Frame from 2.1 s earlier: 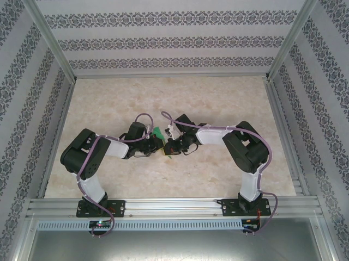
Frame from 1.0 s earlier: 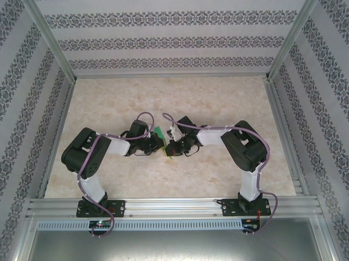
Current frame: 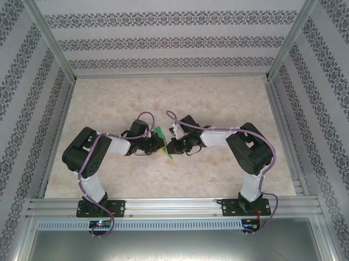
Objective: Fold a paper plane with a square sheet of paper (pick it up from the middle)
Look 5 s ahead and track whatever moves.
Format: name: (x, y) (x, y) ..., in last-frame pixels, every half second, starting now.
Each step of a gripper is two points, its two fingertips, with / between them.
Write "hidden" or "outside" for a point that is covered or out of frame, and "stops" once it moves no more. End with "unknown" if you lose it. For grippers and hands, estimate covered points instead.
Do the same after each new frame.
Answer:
robot's left gripper: (165, 146)/(165, 146) (163, 141)/(164, 140) (158, 139)/(160, 139) (156, 140)/(157, 139) (142, 133)/(142, 133) (146, 128)/(147, 127) (165, 142)/(165, 142) (159, 141)/(159, 140) (147, 133)/(147, 133) (136, 129)/(136, 128) (141, 124)/(144, 122)

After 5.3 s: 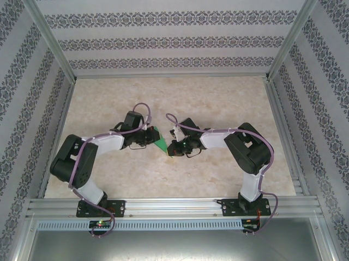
robot's left gripper: (160, 138)/(160, 137) (166, 147)/(166, 147) (161, 145)/(161, 145) (149, 137)/(149, 137) (149, 137)/(149, 136) (149, 136)/(149, 136) (149, 136)/(149, 136) (144, 135)/(148, 133) (140, 131)/(155, 128) (152, 136)/(166, 136) (149, 139)/(161, 139)
robot's right gripper: (168, 155)/(168, 155) (168, 155)/(168, 155) (168, 155)/(168, 155) (168, 155)/(168, 155) (158, 144)/(158, 144) (158, 146)/(158, 146) (166, 154)/(166, 154) (173, 152)/(177, 151) (183, 131)/(199, 133) (191, 131)/(207, 135) (191, 133)/(206, 137)

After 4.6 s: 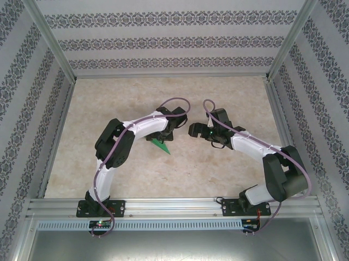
green folded paper plane: (154, 138) (154, 138) (154, 139) (161, 140) (168, 141) (171, 142) (174, 142) (176, 142) (178, 143) stops
robot's left gripper: (150, 138)/(164, 138) (150, 139)/(160, 139) (151, 139)/(157, 139) (151, 141)/(154, 141) (161, 138)/(162, 138) (173, 144)/(174, 144) (167, 140)/(174, 138) (152, 140)/(158, 137) (159, 145)/(165, 142) (166, 143)/(172, 139) (167, 141)/(172, 138)
robot's right gripper: (191, 131)/(207, 135) (191, 133)/(206, 137) (191, 133)/(206, 137) (191, 134)/(205, 138) (191, 132)/(205, 135) (181, 138)/(187, 138) (180, 139)/(185, 139) (172, 140)/(181, 139) (182, 141)/(186, 140) (187, 142)/(190, 143) (190, 140)/(196, 140)

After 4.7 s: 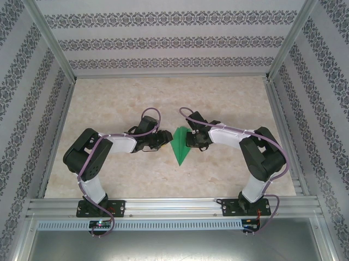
green folded paper plane: (181, 144) (180, 144) (180, 144) (180, 143) (182, 141) (183, 138) (184, 121) (190, 110) stops
robot's left gripper: (167, 142)/(172, 139) (166, 140)/(172, 137) (151, 139)/(157, 136) (141, 145)/(154, 139) (143, 146)/(159, 138) (145, 146)/(161, 138) (142, 147)/(159, 139) (140, 147)/(157, 140) (128, 137)/(146, 130) (88, 130)/(107, 121) (82, 143)/(102, 136)
robot's right gripper: (190, 143)/(194, 144) (189, 136)/(197, 137) (172, 138)/(182, 136) (182, 140)/(183, 140) (185, 133)/(185, 133) (182, 139)/(185, 139) (185, 120)/(185, 120) (190, 108)/(192, 108) (189, 105)/(198, 105) (228, 97)/(248, 103) (245, 121)/(264, 129)

